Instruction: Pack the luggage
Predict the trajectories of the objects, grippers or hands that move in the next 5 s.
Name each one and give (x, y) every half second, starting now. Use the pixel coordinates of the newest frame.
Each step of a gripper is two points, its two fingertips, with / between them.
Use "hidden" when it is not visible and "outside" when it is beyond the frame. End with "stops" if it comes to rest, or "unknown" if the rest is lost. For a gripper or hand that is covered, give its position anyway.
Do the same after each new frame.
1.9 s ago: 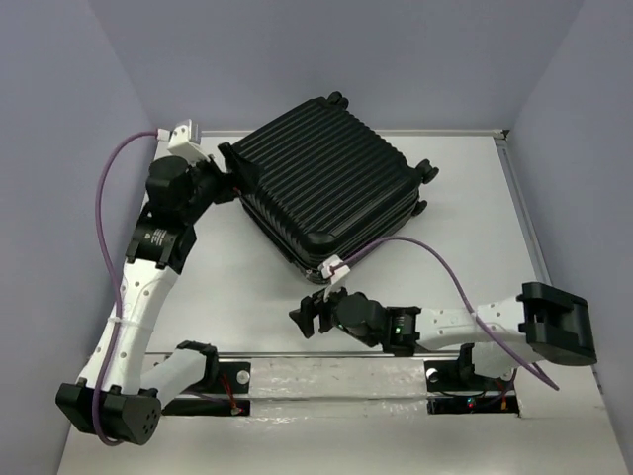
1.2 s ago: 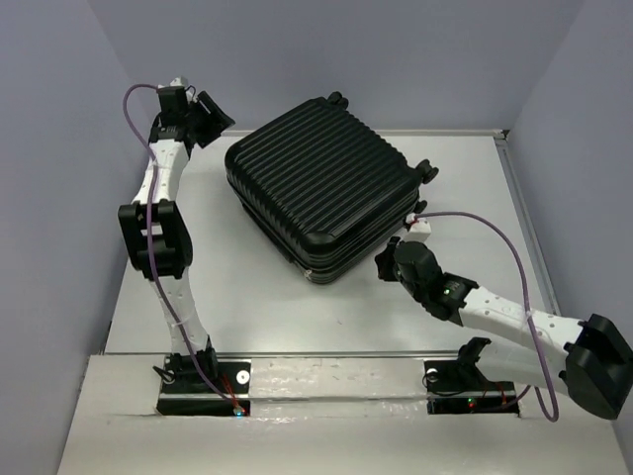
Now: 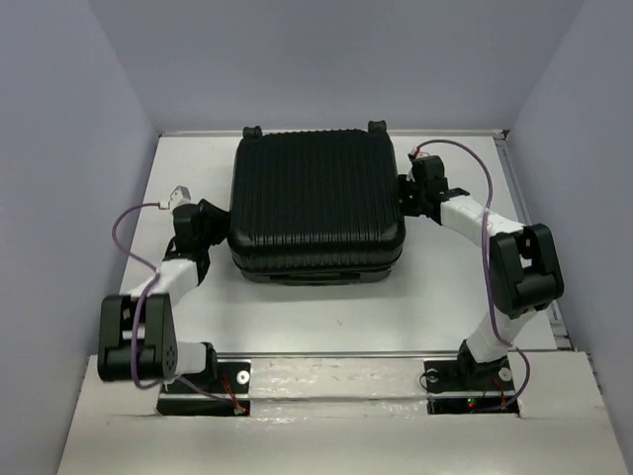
black ribbed hard-shell suitcase: (316, 205) (318, 202) (318, 201) (318, 201) (317, 200) (315, 199) (318, 195) stops
robot's left gripper: (231, 220)/(238, 213) (230, 238)/(240, 231) (229, 230)/(240, 226) (243, 245)/(254, 241) (246, 250)/(256, 247) (250, 250)/(259, 248) (269, 256)/(277, 254) (286, 254)/(292, 252) (277, 248)/(292, 245) (216, 180)/(239, 165) (226, 154)/(240, 133)
robot's right gripper: (386, 207)/(393, 208) (386, 149)/(404, 150) (410, 243)/(413, 243) (424, 219)/(433, 219) (407, 225)/(413, 221) (408, 223)/(409, 223) (392, 222)/(392, 222) (314, 286)/(314, 286) (268, 272)/(268, 272) (284, 326)/(296, 312) (309, 342)/(315, 336)

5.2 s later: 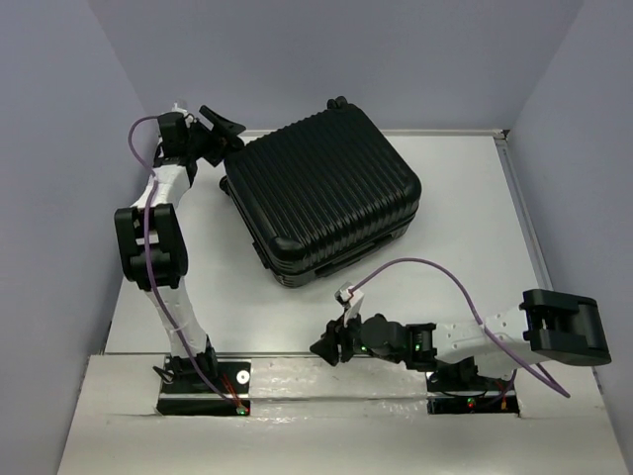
black ribbed hard-shell suitcase: (321, 192) (321, 200) (304, 199) (298, 205) (303, 205) (303, 205) (305, 206) (310, 210) (300, 213) (305, 211) (308, 207)
robot's left gripper: (233, 146)/(244, 127) (232, 151)/(236, 140) (209, 212)/(213, 200) (219, 241)/(225, 231) (222, 241)/(229, 231) (224, 243)/(231, 233) (224, 243)/(231, 235) (228, 248)/(235, 239) (208, 248)/(221, 238) (232, 257)/(243, 252) (255, 264)/(255, 264)
robot's right gripper: (309, 346)/(320, 336) (342, 286)/(347, 285) (371, 218)/(378, 219) (387, 251)/(393, 251) (375, 264)/(387, 260) (374, 263)/(376, 262) (352, 282)/(352, 282) (259, 304)/(259, 304) (228, 300)/(228, 300) (267, 321)/(281, 303) (364, 259)/(367, 259)

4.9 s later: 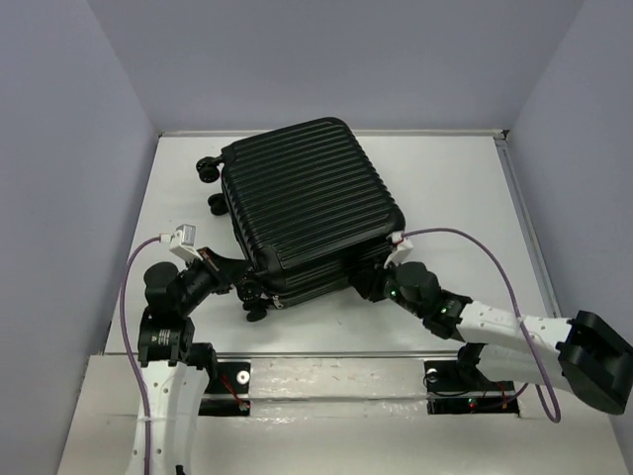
black ribbed hard-shell suitcase: (307, 211) (312, 194) (314, 187) (314, 187) (318, 188) (331, 193) (333, 194) (333, 194) (333, 194) (334, 187) (336, 192)
robot's left gripper: (250, 261)/(250, 261) (261, 268)/(275, 270) (274, 253)/(295, 260) (282, 247)/(309, 257) (298, 252)/(317, 259) (355, 273)/(370, 275) (357, 273)/(370, 272) (358, 272)/(371, 272) (359, 272)/(372, 271) (364, 263)/(375, 260) (357, 267)/(366, 265)
robot's right gripper: (350, 277)/(353, 276) (393, 208)/(402, 209) (380, 255)/(397, 254) (375, 262)/(391, 259) (357, 285)/(366, 280) (359, 283)/(372, 277) (369, 276)/(371, 275) (360, 282)/(370, 275) (355, 283)/(355, 283) (327, 277)/(327, 277) (309, 301)/(327, 287)

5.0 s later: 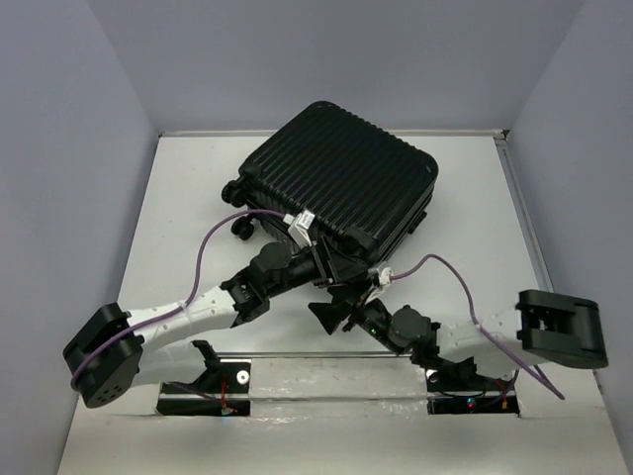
robot's left gripper: (357, 267)/(366, 265) (349, 267)/(361, 264) (346, 267)/(357, 264) (342, 266)/(350, 263) (341, 260)/(350, 260) (332, 251)/(343, 250) (312, 291)/(319, 291) (329, 282)/(341, 284) (325, 266)/(338, 266) (332, 260)/(332, 260) (306, 255)/(306, 255)
robot's right gripper: (309, 301)/(327, 287) (319, 297)/(345, 284) (327, 277)/(358, 269) (339, 270)/(359, 266) (338, 270)/(358, 263) (338, 269)/(357, 259) (328, 268)/(347, 257) (325, 267)/(344, 256) stops

